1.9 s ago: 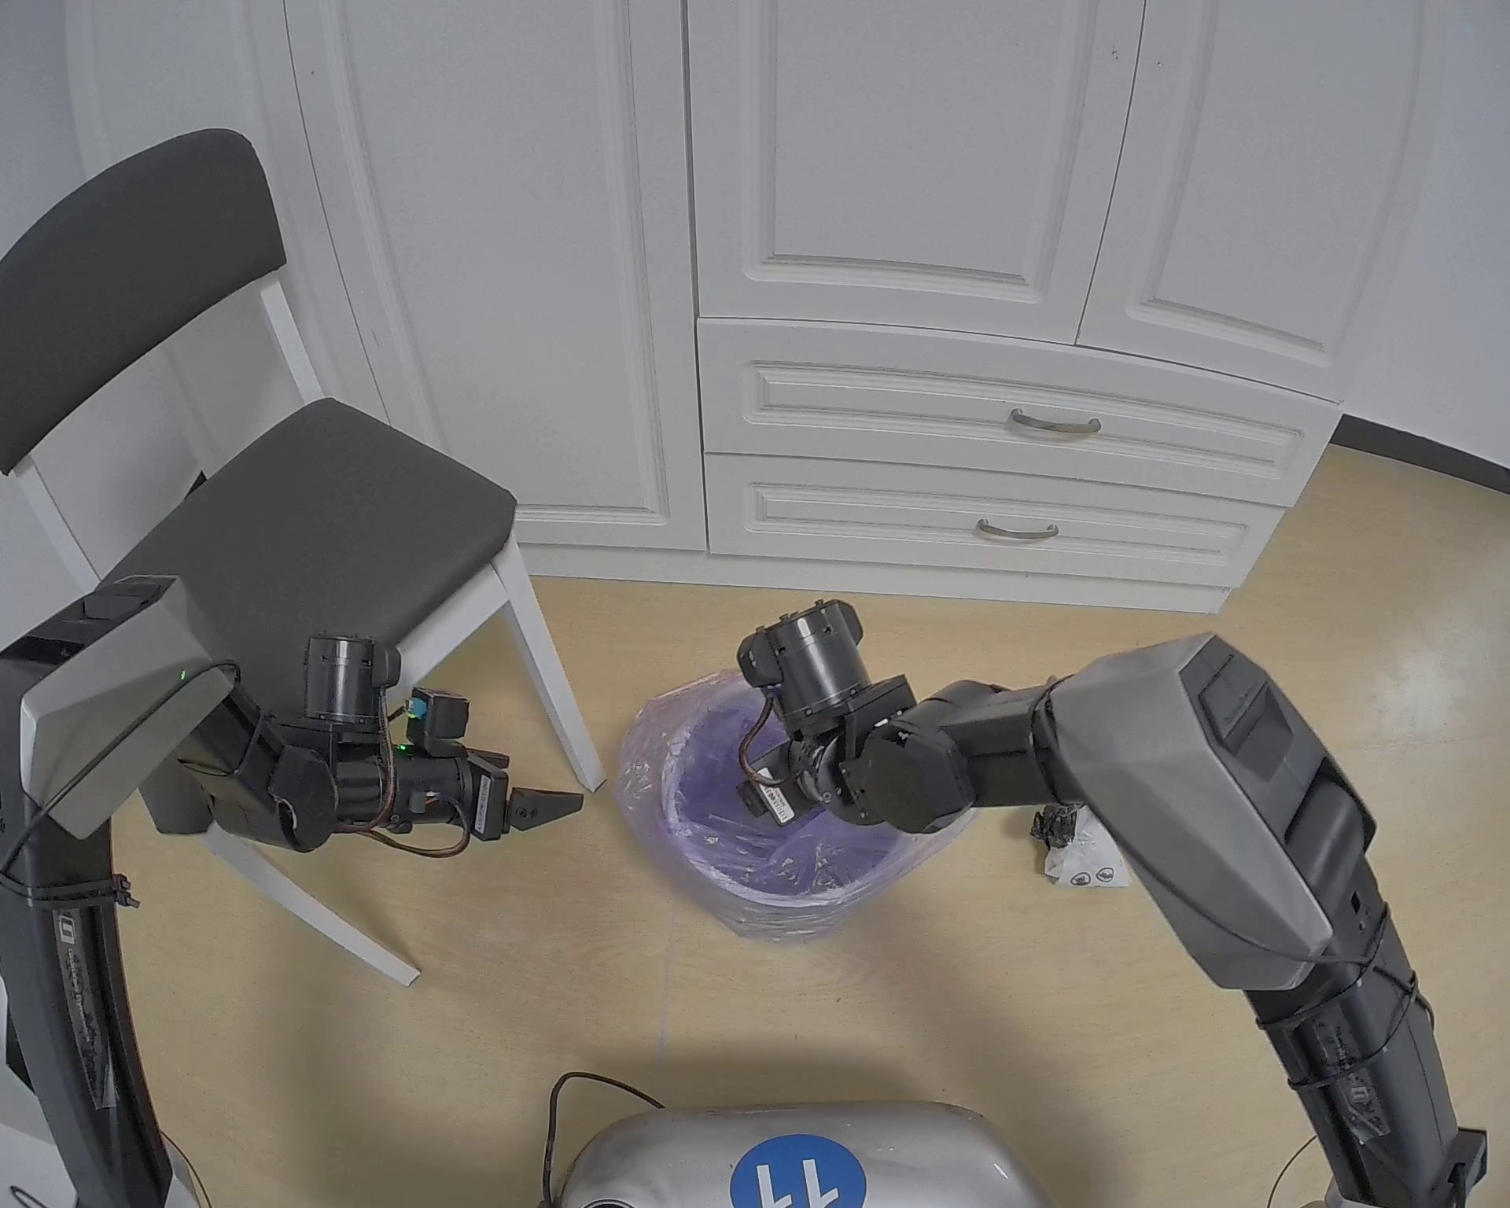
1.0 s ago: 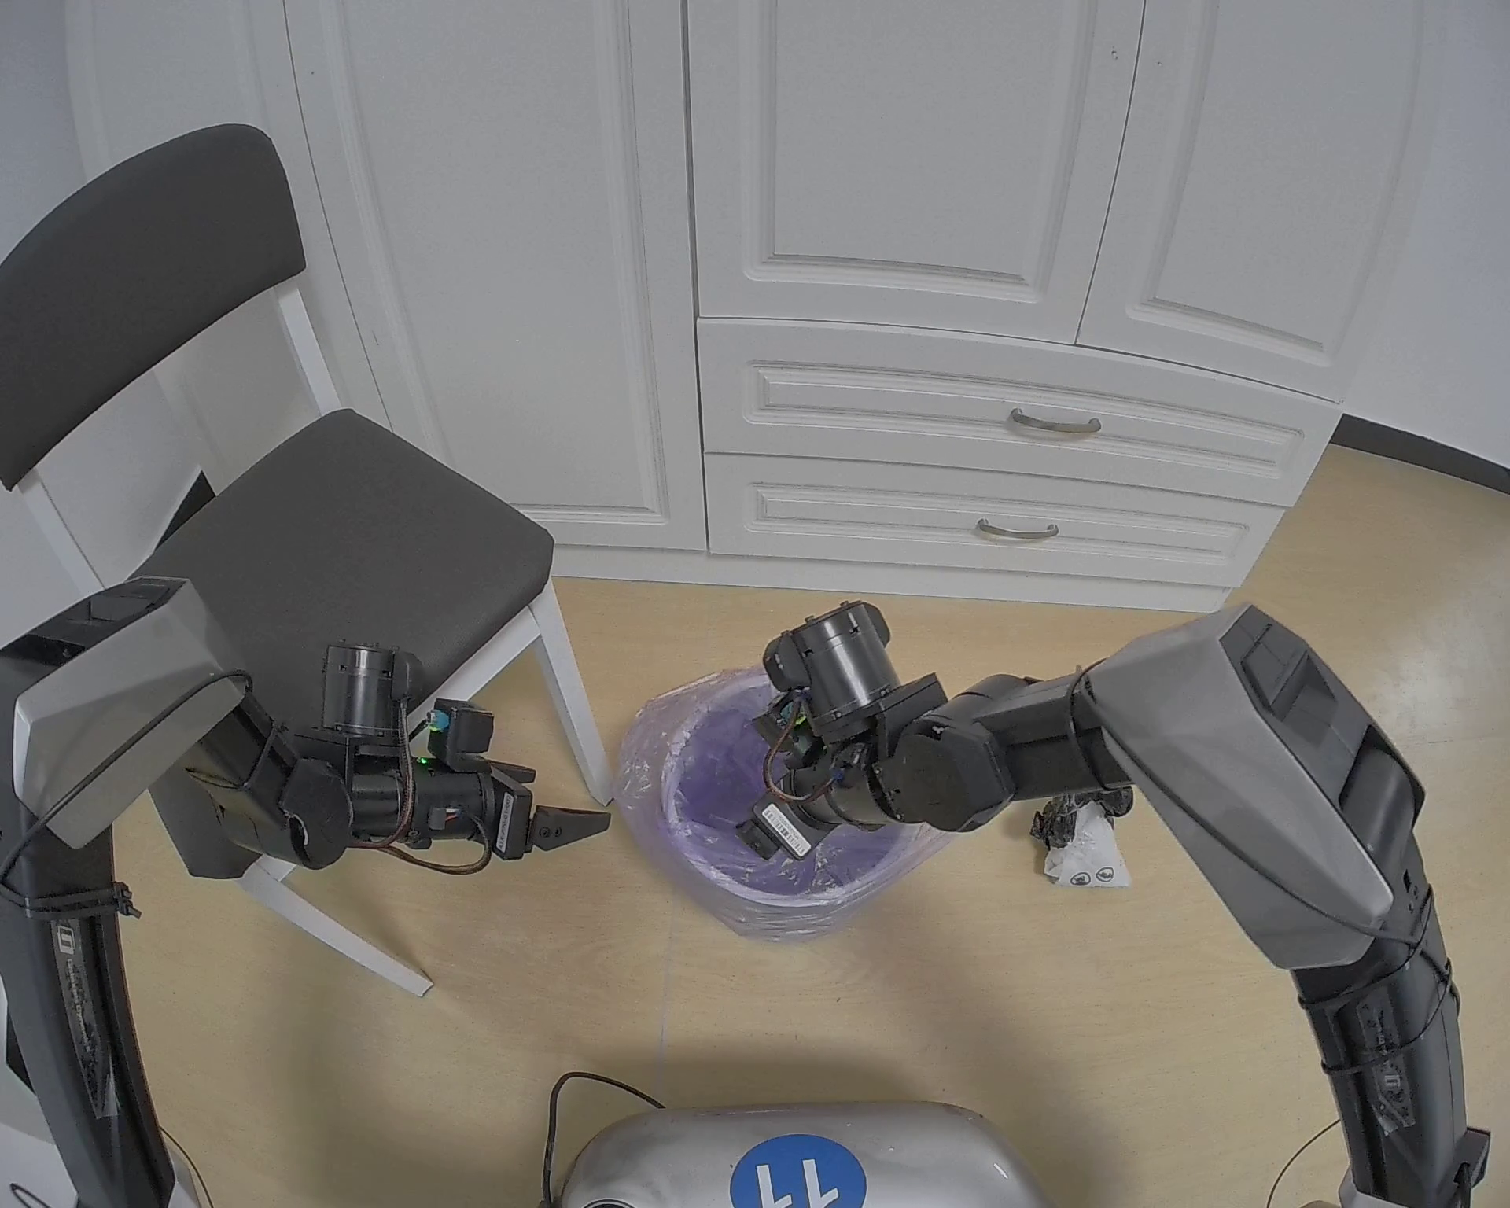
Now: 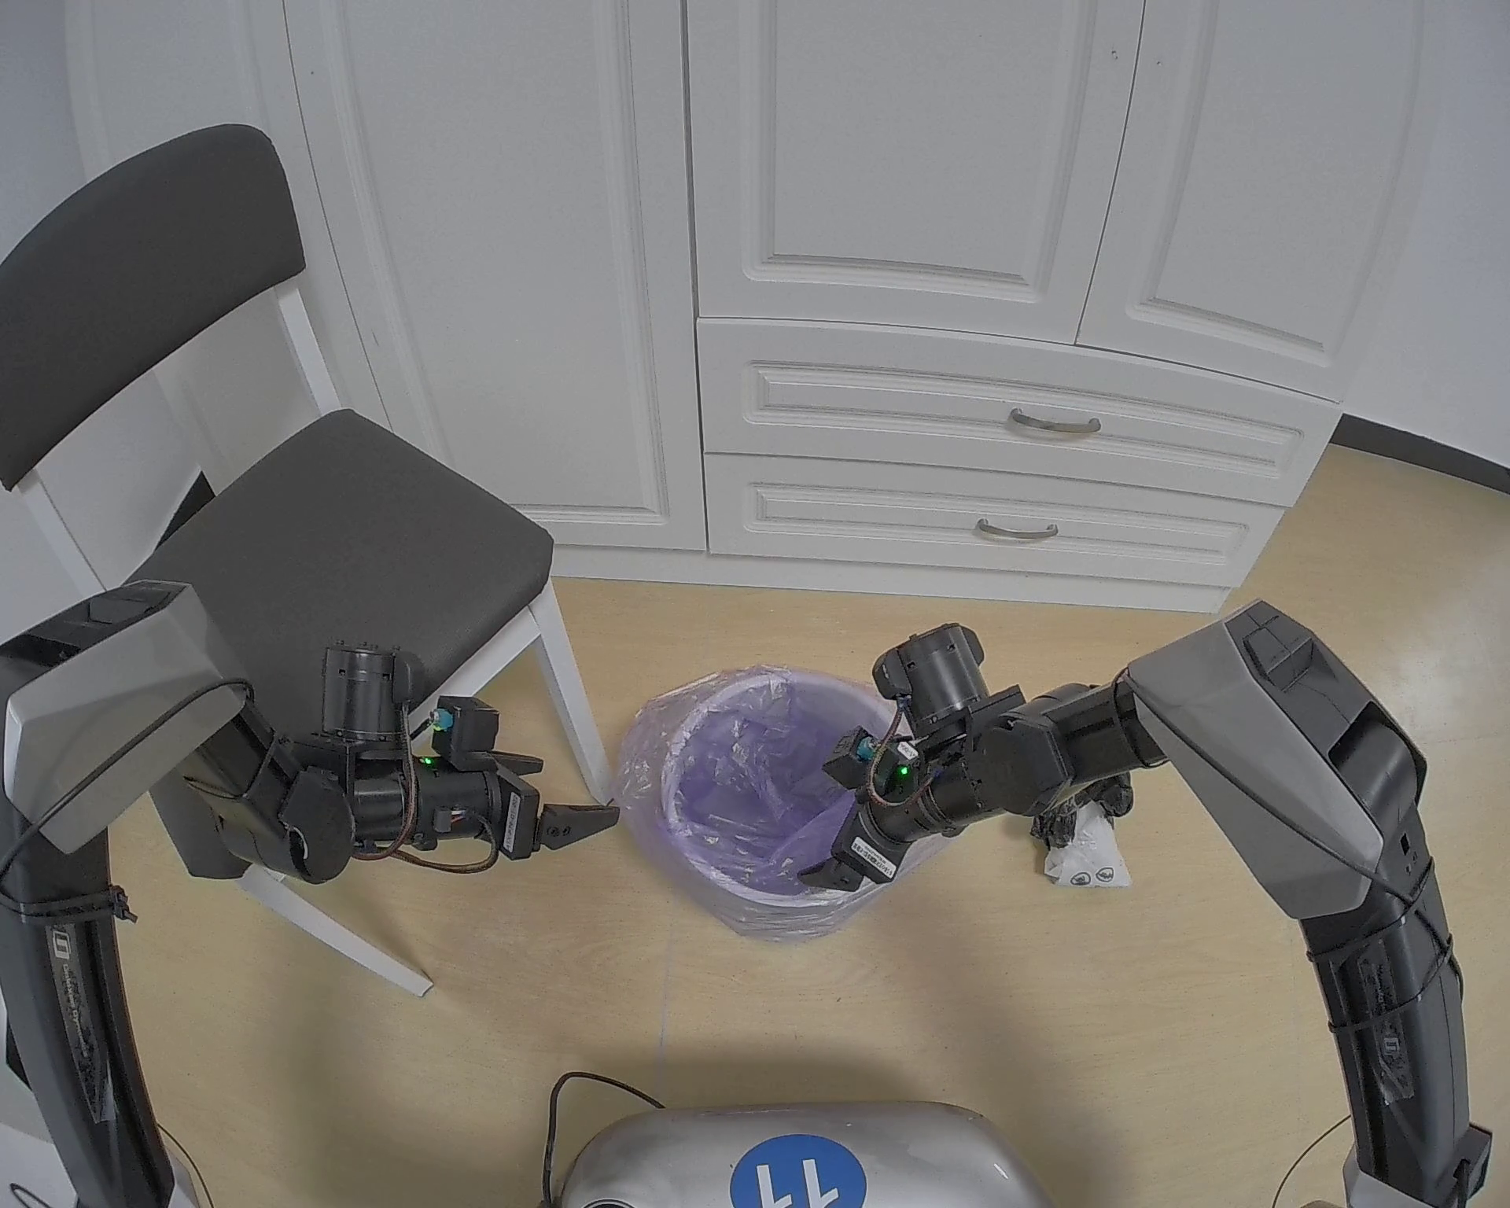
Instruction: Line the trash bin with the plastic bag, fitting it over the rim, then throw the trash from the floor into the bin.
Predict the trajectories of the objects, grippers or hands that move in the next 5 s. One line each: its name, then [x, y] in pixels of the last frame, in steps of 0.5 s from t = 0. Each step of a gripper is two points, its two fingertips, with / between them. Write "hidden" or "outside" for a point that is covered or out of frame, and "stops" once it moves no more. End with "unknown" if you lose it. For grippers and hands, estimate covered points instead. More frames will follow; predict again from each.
robot's right gripper: [806, 873]/[852, 784] [825, 841]/[828, 837] [821, 896]/[823, 891] [819, 956]/[821, 951] [784, 953]/[819, 842] [758, 921]/[797, 823] [768, 920]/[800, 843] [788, 890]/[790, 885] [793, 957]/[794, 952] [831, 909]/[834, 905] [898, 883]/[901, 879]

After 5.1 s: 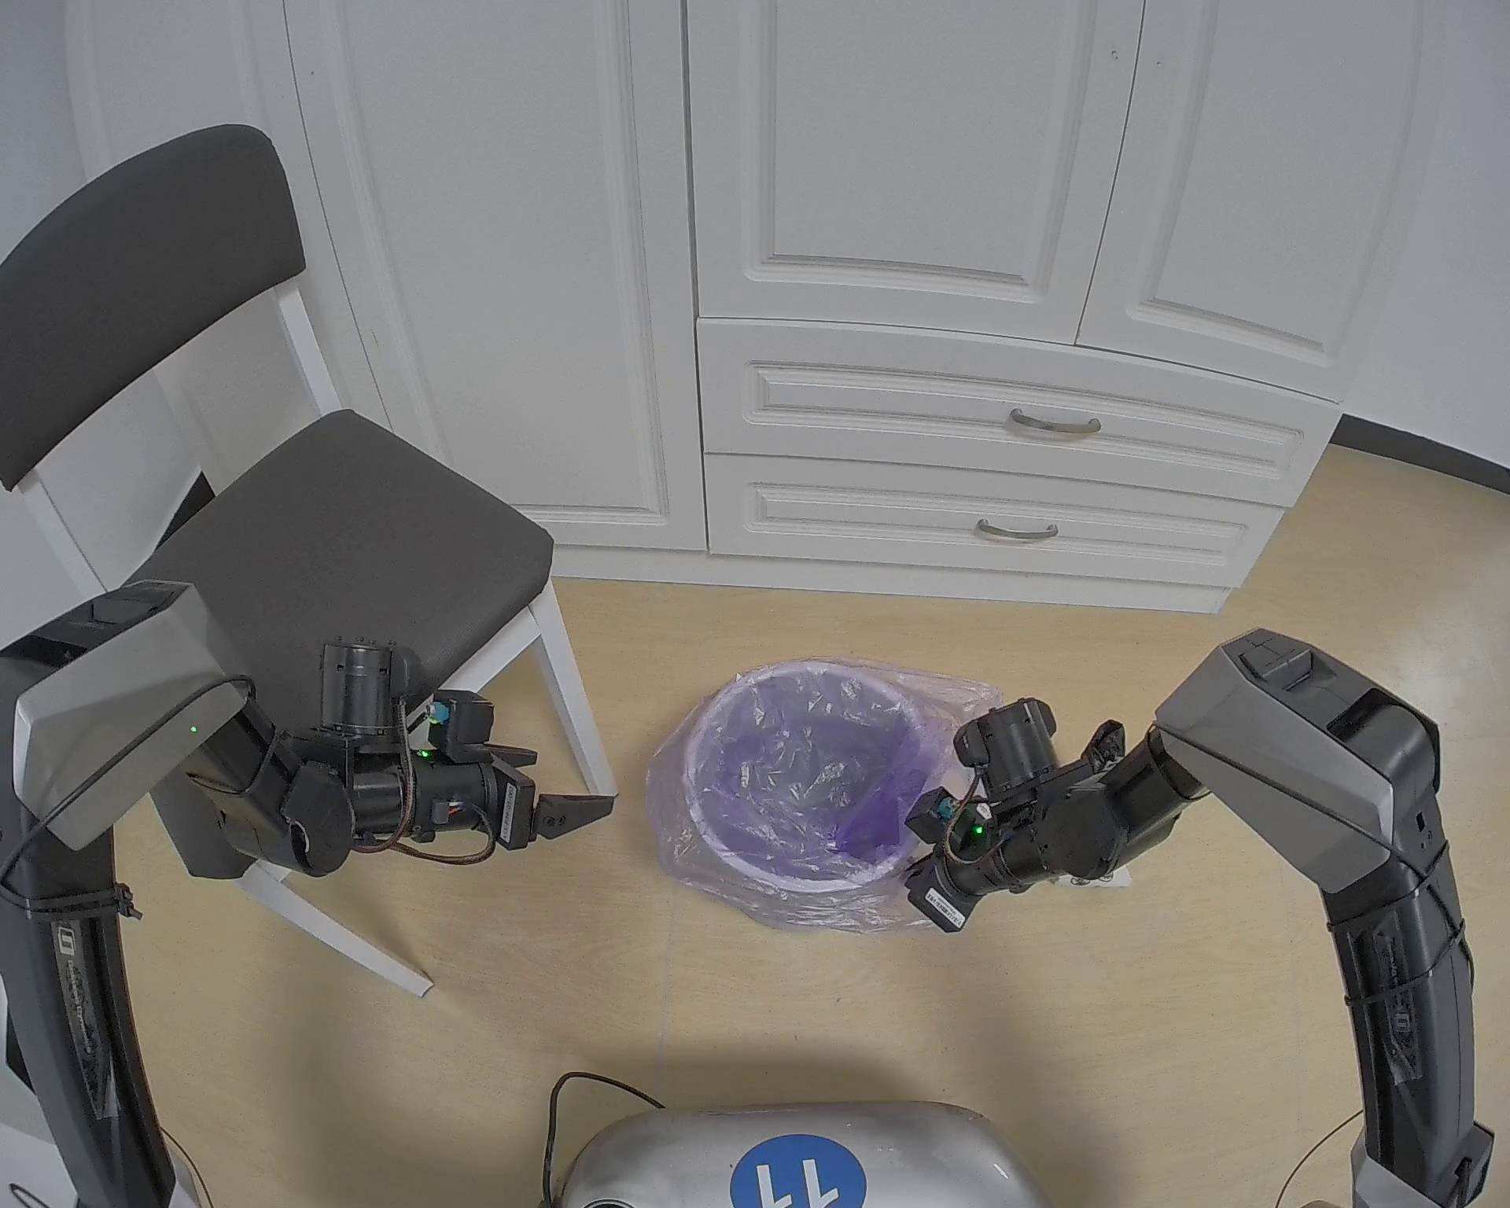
robot's left gripper: [532, 756]/[606, 799] [534, 762]/[608, 805] [547, 788]/[623, 833] [552, 805]/[630, 851] [524, 792]/[614, 838] [488, 812]/[585, 852] [488, 831]/[583, 872] [514, 847]/[610, 888] [552, 838]/[643, 875] [577, 774]/[663, 804] [602, 745]/[682, 773]
robot's right gripper: [908, 881]/[911, 876] [900, 917]/[927, 870] [904, 941]/[954, 853] [934, 860]/[1014, 789] [929, 725]/[1018, 715] [948, 720]/[1024, 737] [945, 768]/[1020, 782] [920, 829]/[996, 826] [924, 818]/[999, 816] [926, 811]/[1002, 812] [930, 831]/[1006, 830]

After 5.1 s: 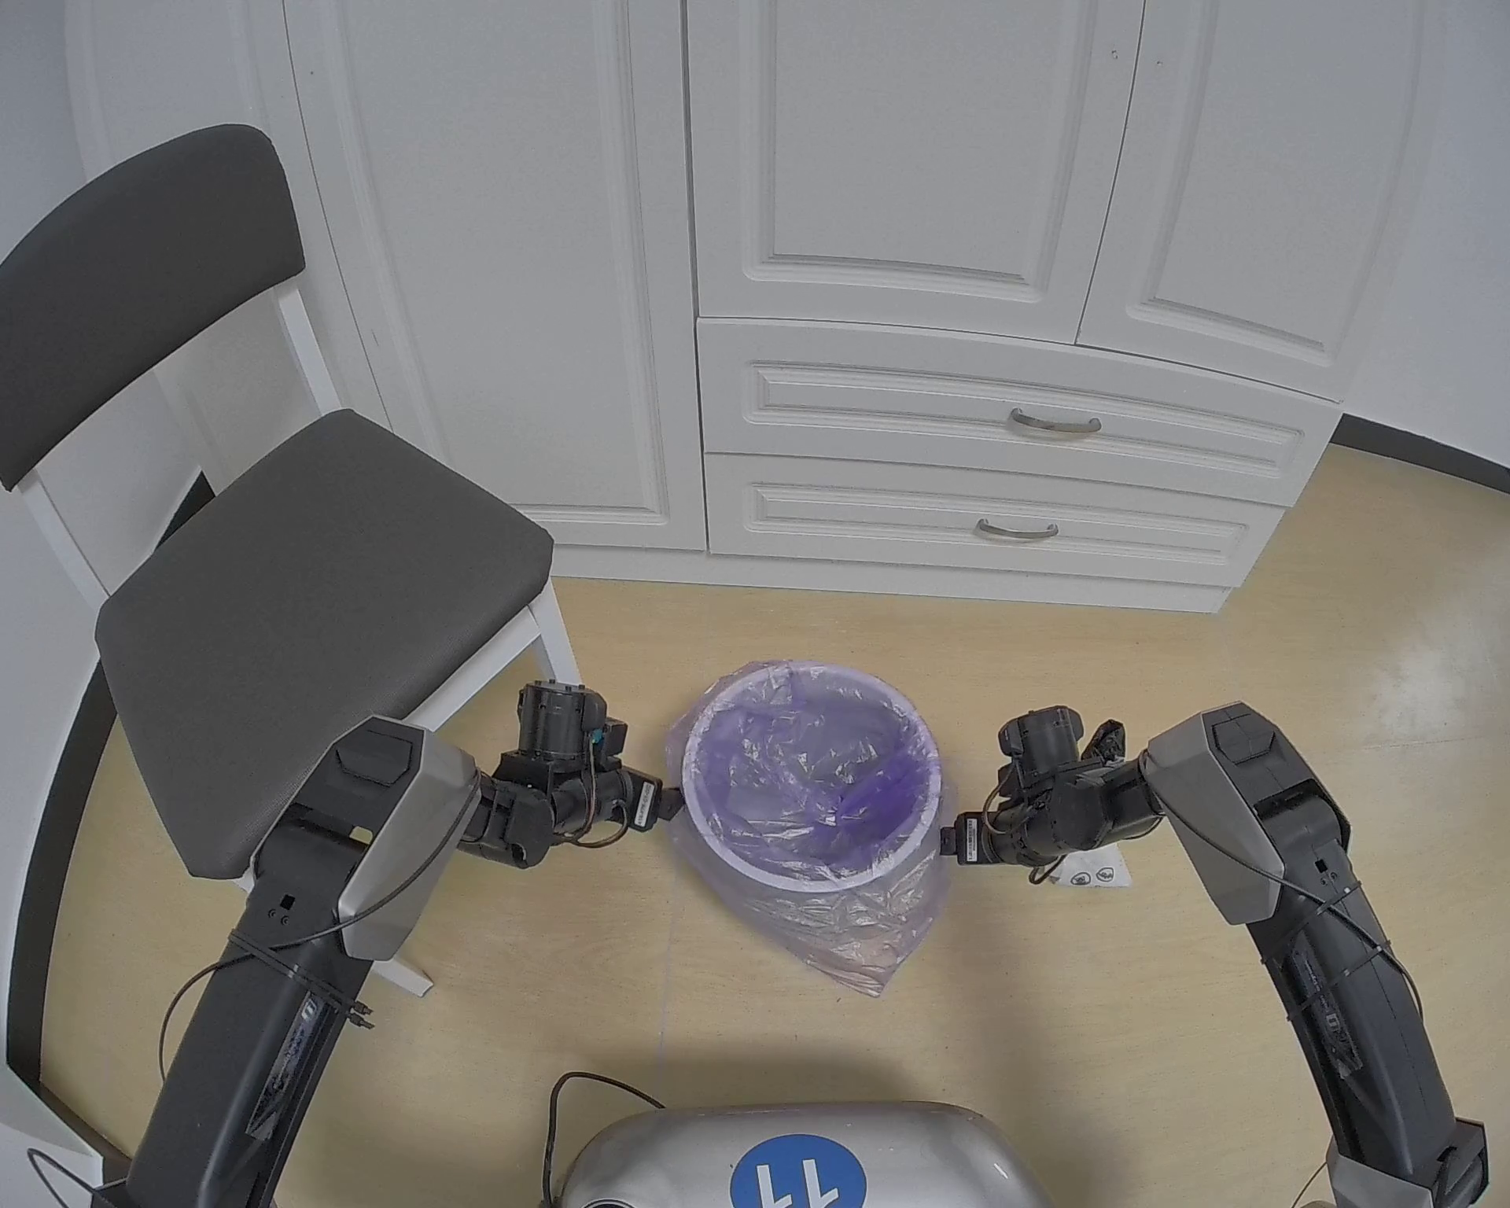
robot's left gripper: [603, 760]/[682, 789] [595, 752]/[674, 775] [579, 737]/[662, 758] [554, 755]/[642, 792] [577, 773]/[676, 832] [510, 750]/[640, 831] [346, 666]/[488, 714] [273, 596]/[412, 616] [188, 540]/[323, 543] [173, 531]/[309, 536] [184, 545]/[322, 554]
robot's right gripper: [933, 848]/[1010, 847] [927, 813]/[1003, 813] [946, 805]/[1019, 805] [986, 754]/[1064, 740] [1050, 756]/[1141, 704] [1130, 711]/[1227, 656] [1262, 633]/[1367, 588] [1212, 649]/[1312, 638] [1149, 709]/[1237, 717] [1080, 774]/[1153, 793] [1080, 768]/[1150, 787]

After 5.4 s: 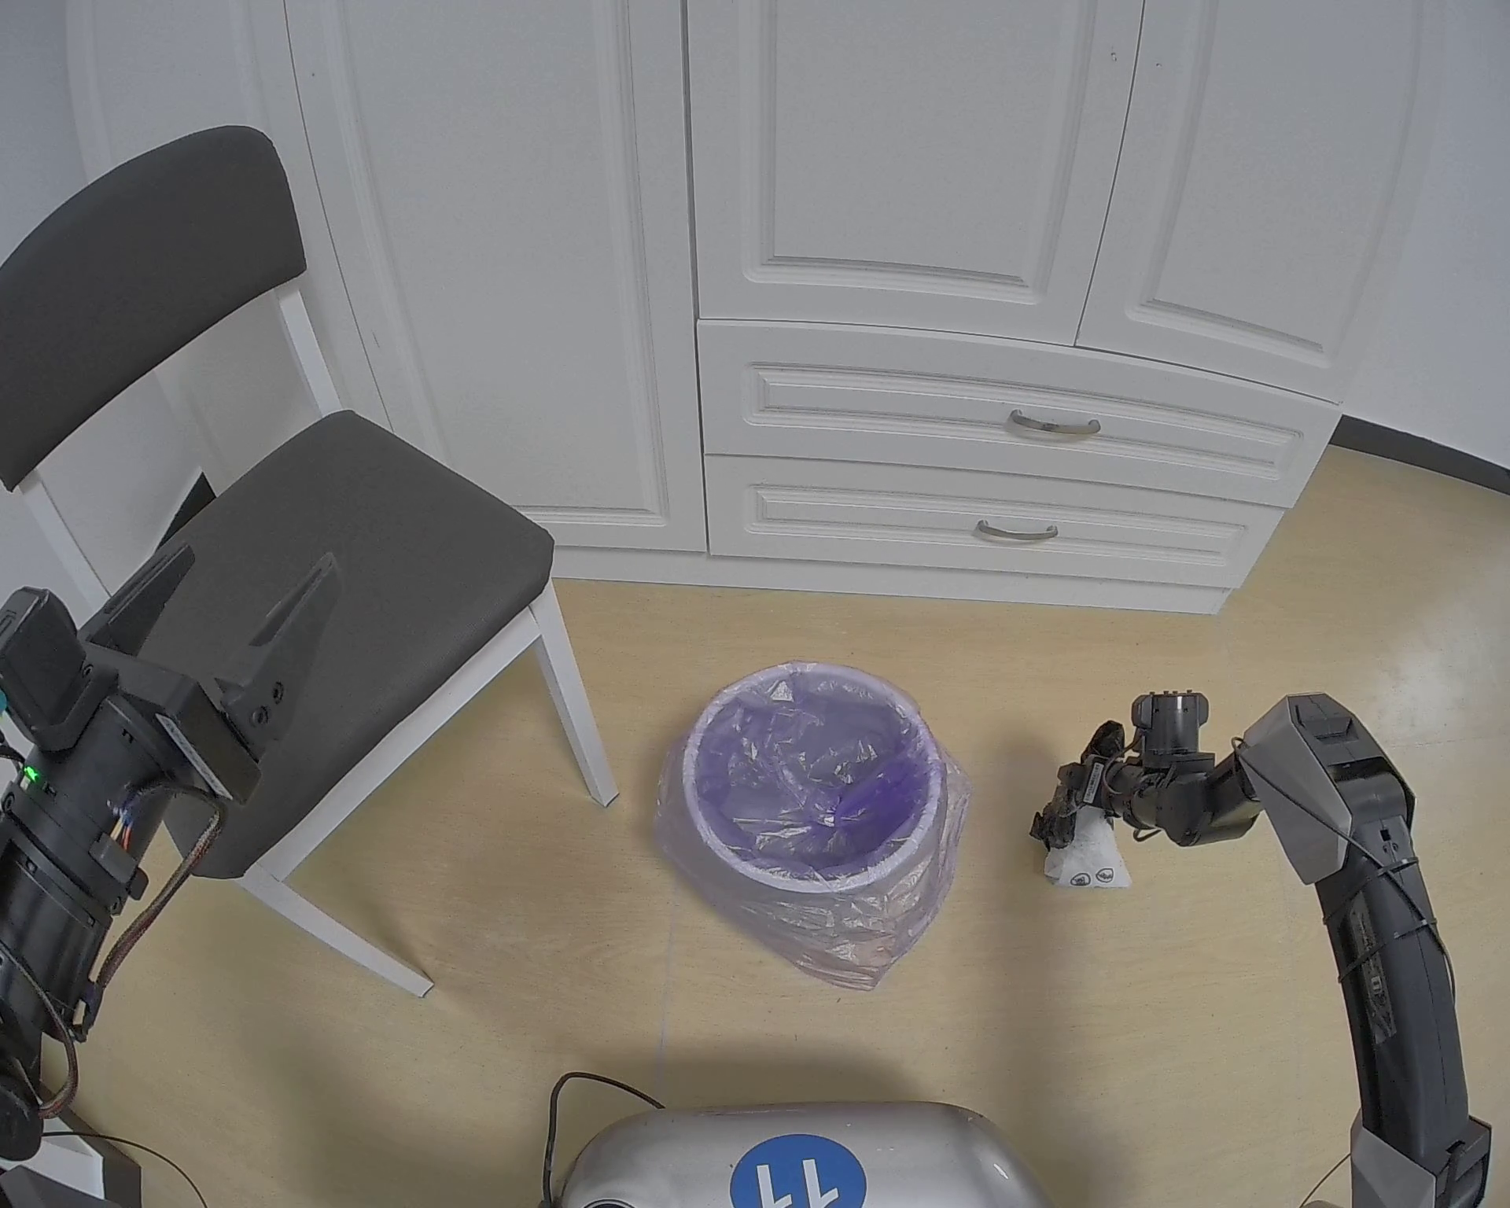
crumpled black and white plastic trash: [1085, 812] [1101, 811] [1118, 809] [1204, 734] [1257, 626] [1220, 555] [1103, 528] [880, 682] [851, 711] [839, 729] [832, 726]
robot's left gripper: [186, 554]/[325, 564] [190, 559]/[329, 572] [188, 563]/[330, 585] [172, 550]/[317, 580] [132, 526]/[276, 561] [84, 476]/[222, 503] [52, 464]/[194, 508] [71, 506]/[224, 578] [59, 493]/[211, 559] stops
robot's right gripper: [1067, 773]/[1136, 791] [1067, 773]/[1127, 789] [1118, 785]/[1122, 787] [1203, 711]/[1207, 711] [1283, 593]/[1289, 591] [1311, 592]/[1313, 584] [1065, 538]/[1071, 534] [899, 659]/[905, 657] [874, 684]/[880, 685] [855, 707]/[861, 708] [852, 711]/[858, 712]

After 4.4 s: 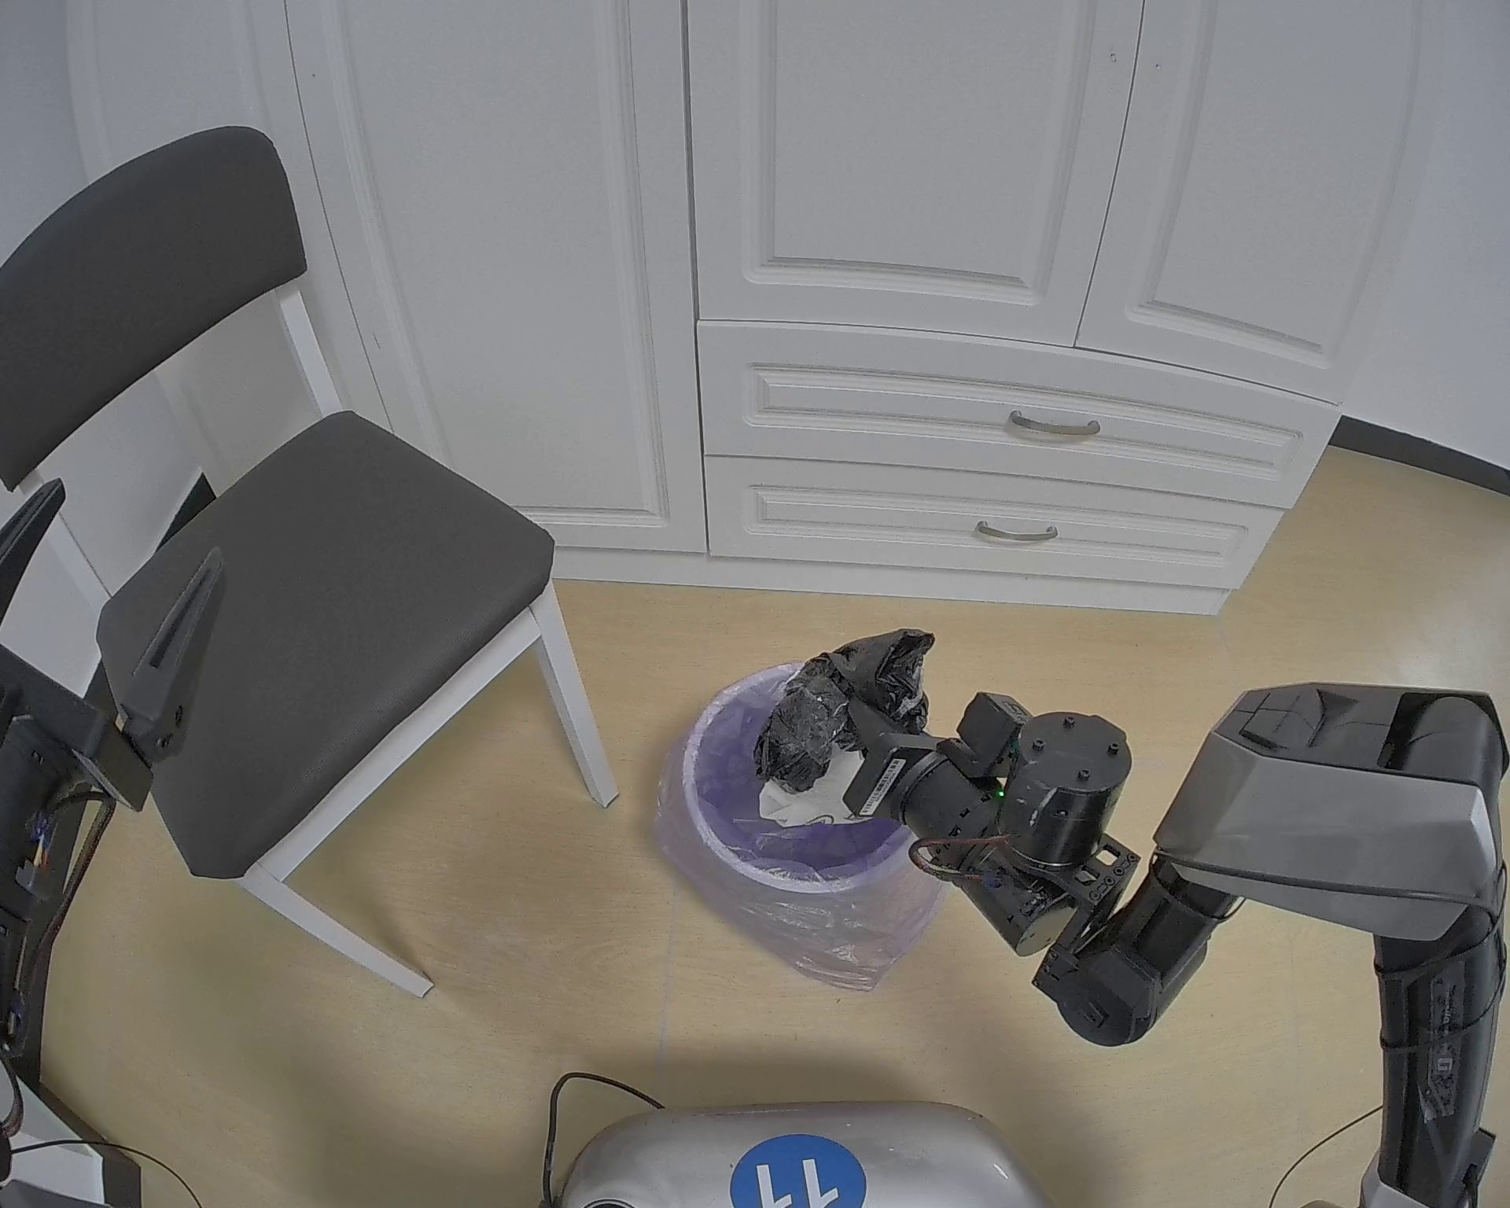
crumpled black and white plastic trash: [840, 727] [833, 736] [830, 687] [838, 734] [819, 755] [800, 757] [816, 779] [807, 786] [787, 799] stops
robot's left gripper: [57, 492]/[209, 557] [60, 494]/[212, 560] [54, 496]/[203, 554] [54, 499]/[202, 556] [59, 505]/[208, 564] [54, 508]/[202, 566] [52, 508]/[199, 565] [49, 506]/[196, 563] [46, 504]/[193, 559] [51, 509]/[198, 562] [77, 552]/[216, 592]
robot's right gripper: [857, 703]/[863, 704] [852, 715]/[858, 716] [854, 666]/[859, 667] [856, 715]/[861, 716] [838, 739]/[843, 740] [810, 737]/[815, 737] [827, 761]/[832, 761] [785, 764]/[861, 758] [780, 733]/[873, 725] [832, 750]/[931, 727] [1013, 750]/[1120, 724]

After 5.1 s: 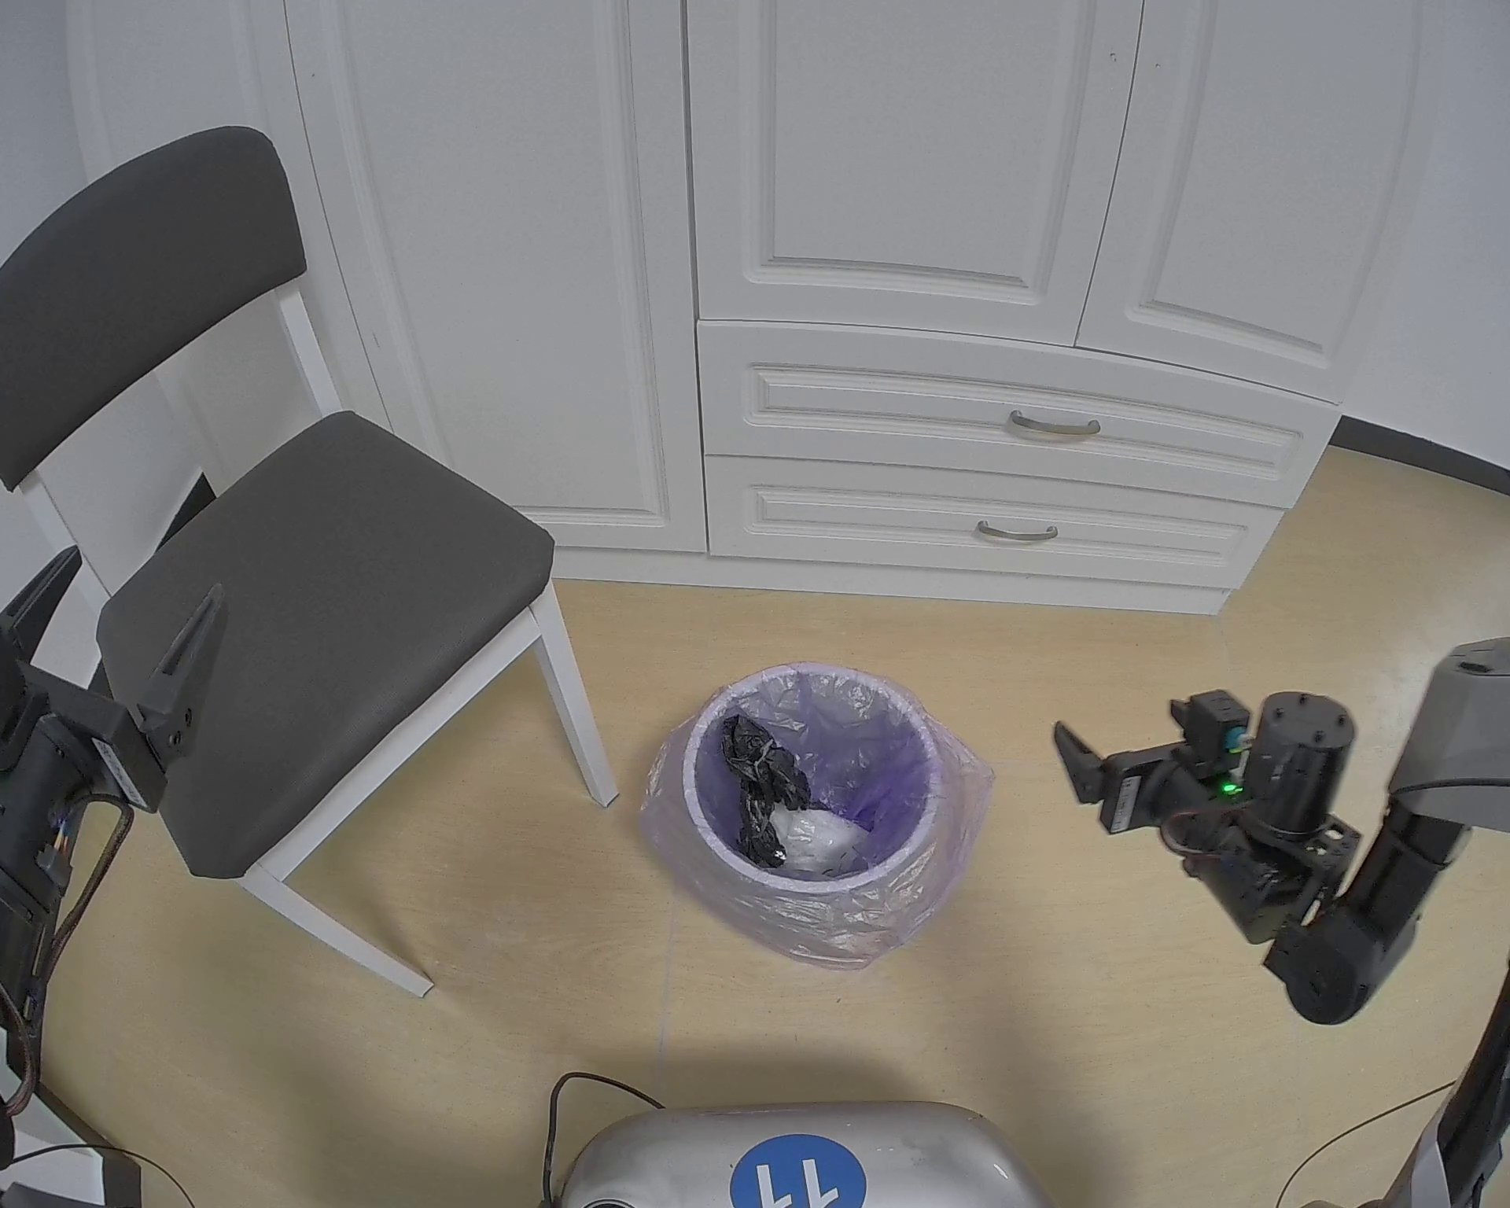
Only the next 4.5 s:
robot's left gripper: [74, 558]/[211, 593] outside/[101, 557] outside outside outside outside [16, 1005]/[115, 1028] [43, 1005]/[148, 1047] [49, 1009]/[147, 1045] [69, 1011]/[181, 1073]
robot's right gripper: [1064, 728]/[1173, 707] [1359, 641]/[1449, 659] outside outside outside outside [1463, 972]/outside [1442, 990]/outside [1404, 1031]/[1485, 974] [1403, 1031]/[1485, 974]

